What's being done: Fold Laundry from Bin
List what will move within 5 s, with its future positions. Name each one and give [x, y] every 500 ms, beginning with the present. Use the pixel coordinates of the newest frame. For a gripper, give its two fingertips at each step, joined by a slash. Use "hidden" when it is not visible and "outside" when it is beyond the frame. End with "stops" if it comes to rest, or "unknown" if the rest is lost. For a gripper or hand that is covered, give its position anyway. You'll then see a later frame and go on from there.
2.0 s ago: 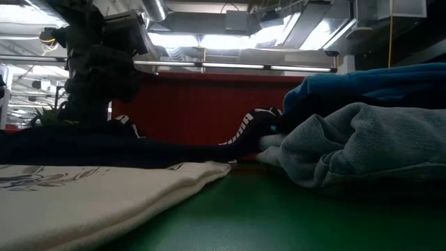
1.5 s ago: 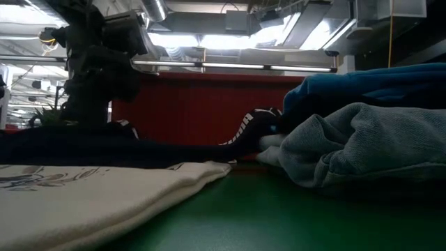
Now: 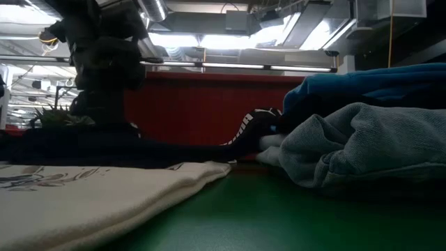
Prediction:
navy Puma boxer briefs: [129, 145] [129, 144] [132, 113] [129, 105] [129, 105] [128, 102] [128, 100] [134, 98] [145, 97] [150, 96] [149, 96]
robot's left gripper: [114, 135]/[121, 125] [119, 129]/[120, 128] [157, 33]/[157, 32] [146, 13]/[146, 12] [146, 14]/[146, 13] [139, 8]/[139, 8] [132, 4]/[132, 3] outside outside [7, 134]/outside outside

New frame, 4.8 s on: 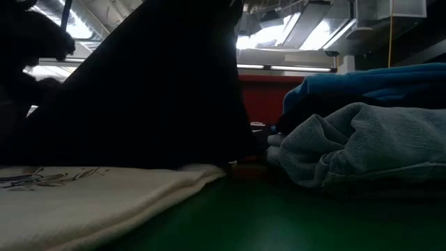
navy Puma boxer briefs: [150, 96] [148, 96] [151, 96] [139, 86] [158, 86] [187, 100] [223, 125] stops
folded cream printed shirt: [84, 197] [84, 197] [84, 197] [81, 198] [77, 201] [74, 203] hidden hidden hidden hidden hidden
robot's left gripper: [6, 144]/outside outside outside outside outside outside outside outside outside outside outside
robot's right gripper: outside outside outside outside outside outside outside outside [212, 54]/[194, 74] [222, 144]/[197, 155] [396, 149]/[347, 170]

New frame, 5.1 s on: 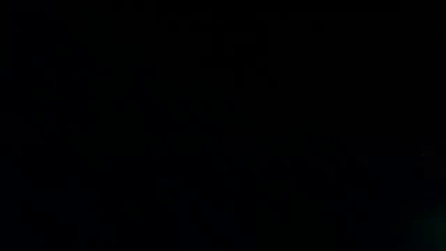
navy Puma boxer briefs: [223, 125] [223, 125] [223, 129] [223, 131] [223, 131] [223, 132] [223, 136] [228, 155] [230, 160] stops
robot's left gripper: outside outside outside [21, 99]/outside [35, 99]/outside [40, 99]/[4, 72] [53, 100]/[21, 76] [84, 105]/[62, 86] [118, 129]/[112, 121] [108, 150]/[102, 143] [112, 156]/[106, 149]
robot's right gripper: [426, 148]/[372, 169] outside/[402, 158] [319, 15]/[284, 45] [205, 51]/[188, 55] [185, 116]/[168, 117] [192, 138]/[172, 137] [211, 141]/[206, 141] [347, 131]/[345, 131] [340, 133]/[332, 134] stops

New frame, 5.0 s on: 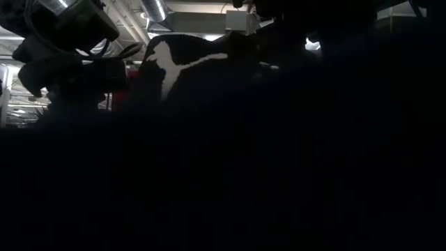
navy Puma boxer briefs: [230, 160] [230, 160] [230, 162] [220, 173] [203, 179] [178, 195] [178, 195] [165, 196] [171, 198] stops
robot's left gripper: [112, 156]/[106, 149] [116, 150]/[114, 149] [109, 154]/[109, 154] [93, 155]/[93, 155] [91, 142]/[91, 142] [86, 145]/[86, 145] [91, 144]/[91, 144] [98, 139]/[98, 140] [92, 143]/[92, 142] [99, 113]/[97, 107] [28, 83]/[2, 56]
robot's right gripper: [339, 134]/[332, 134] [331, 134]/[324, 135] [330, 135]/[323, 135] [335, 135]/[317, 135] [298, 115]/[266, 116] [236, 116]/[225, 115] [268, 168]/[255, 163] [269, 169]/[261, 164] [258, 132]/[249, 129] [258, 82]/[238, 90] outside

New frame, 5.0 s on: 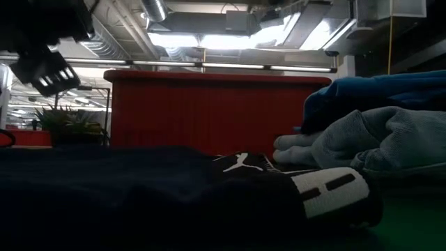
navy Puma boxer briefs: [171, 198] [171, 198] [168, 198] [167, 198] [169, 198] [168, 198] [176, 197] [160, 115] [146, 129] [161, 137] [168, 142]
folded cream printed shirt: hidden hidden hidden hidden hidden hidden hidden [47, 206] [54, 201] [61, 196] [64, 193]
robot's left gripper: [28, 83]/[2, 56] outside outside outside outside outside outside outside outside [90, 80]/[90, 80] [115, 98]/[115, 98]
robot's right gripper: outside [383, 150]/[258, 138] [325, 219]/[242, 192] [320, 220]/[240, 193] [326, 222]/[242, 195] [311, 217]/[260, 201] [329, 204]/[315, 202] [260, 36]/[258, 37] [237, 49]/[236, 49] [245, 82]/[245, 82] [245, 101]/[245, 101]

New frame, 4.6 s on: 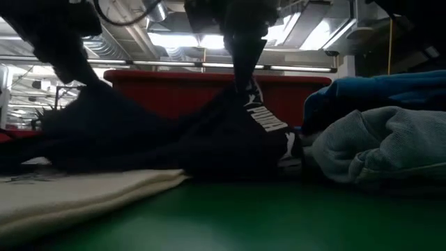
navy Puma boxer briefs: [164, 138] [169, 143] [173, 149] [174, 150] stops
robot's left gripper: [99, 86]/[99, 86] [116, 101]/[116, 101] [117, 108]/[117, 107] [110, 109]/[106, 105] [107, 138]/[102, 135] [111, 148]/[103, 144] [121, 145]/[121, 142] [121, 144]/[118, 142] [120, 152]/[117, 151] [120, 159]/[120, 159] [130, 141]/[130, 141]
robot's right gripper: [243, 87]/[243, 87] [246, 104]/[246, 103] [252, 111]/[252, 111] [252, 111]/[252, 111] [249, 111]/[249, 111] stops

